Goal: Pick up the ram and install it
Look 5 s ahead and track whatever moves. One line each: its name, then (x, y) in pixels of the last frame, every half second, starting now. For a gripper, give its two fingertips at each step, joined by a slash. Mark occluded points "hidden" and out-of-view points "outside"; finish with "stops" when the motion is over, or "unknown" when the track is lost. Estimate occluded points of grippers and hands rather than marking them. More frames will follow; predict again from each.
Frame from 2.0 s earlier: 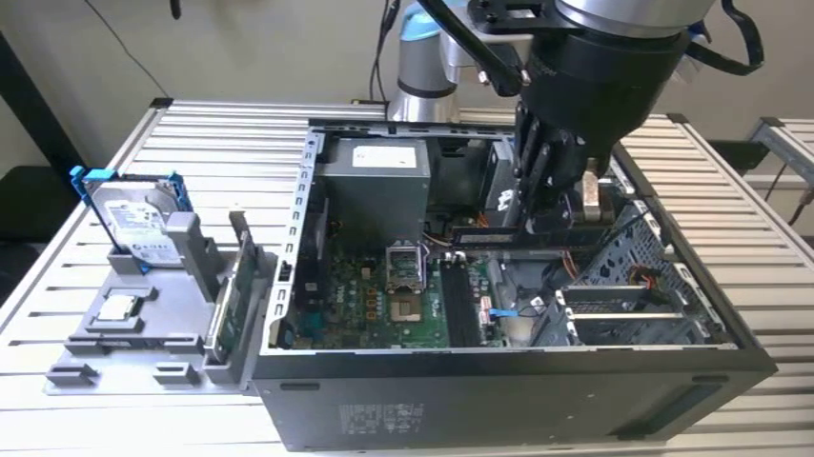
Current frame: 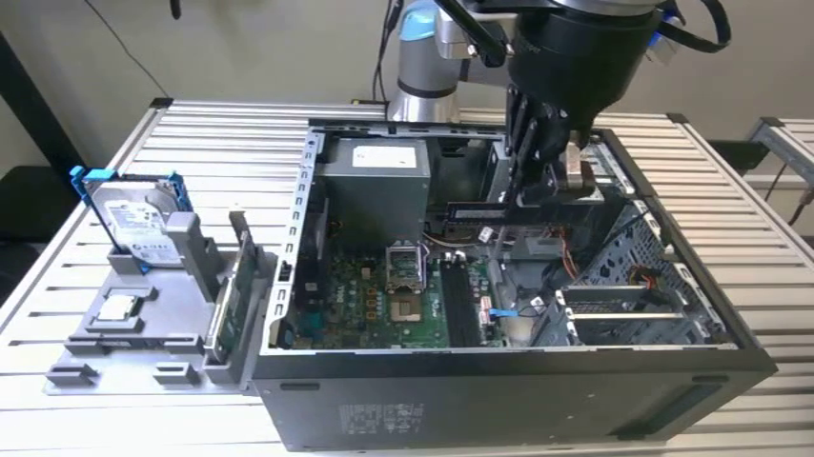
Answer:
RAM stick: (521, 213) (518, 207) (515, 201) (513, 196) (512, 190) (509, 185) (507, 181) (506, 177) stops
gripper: (515, 211)/(516, 214) (513, 204)/(514, 208) (510, 198)/(511, 202) (508, 193)/(509, 196) (506, 187)/(507, 190) (504, 182)/(505, 185) (502, 177)/(503, 180) (501, 173)/(501, 176) stops

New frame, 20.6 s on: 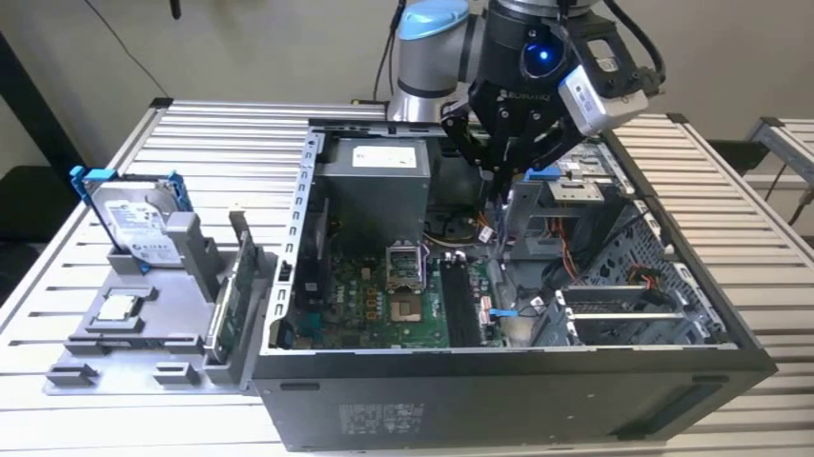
RAM stick: (497, 208) (496, 215) (494, 223) (492, 230) (490, 237) (489, 243) (487, 248) (486, 252) (485, 254) stops
gripper: (498, 196)/(494, 196) (496, 203)/(492, 203) (495, 209)/(490, 209) (493, 215)/(489, 215) (491, 221)/(487, 221) (489, 227)/(485, 226) (487, 231)/(483, 231) (486, 237)/(482, 237) (486, 241)/(482, 241) stops

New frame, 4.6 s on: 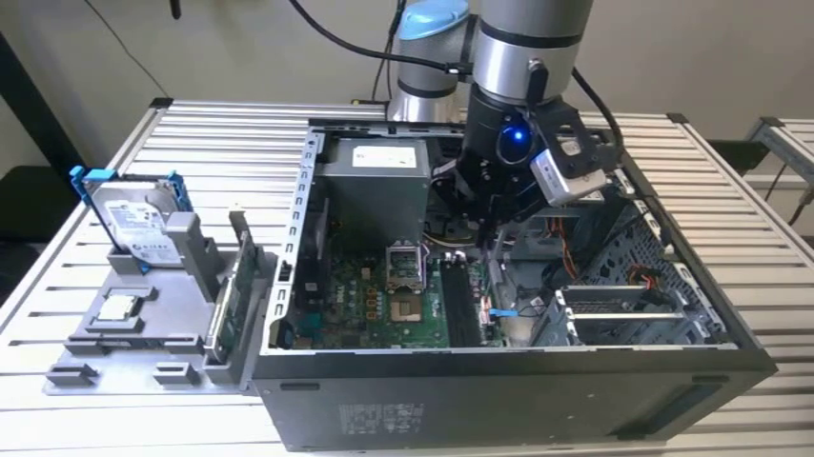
RAM stick: (485, 255) (484, 259) (483, 263) (483, 268) (483, 272) (482, 275) (481, 279) (481, 282) (480, 286) stops
gripper: (485, 242)/(481, 242) (484, 245)/(481, 245) (484, 249)/(480, 249) (483, 254)/(479, 254) (483, 259)/(479, 259) (483, 263)/(479, 263) (483, 266)/(479, 266) (482, 270)/(479, 270) (481, 274)/(478, 274) (481, 276)/(478, 276) (480, 281)/(477, 281)

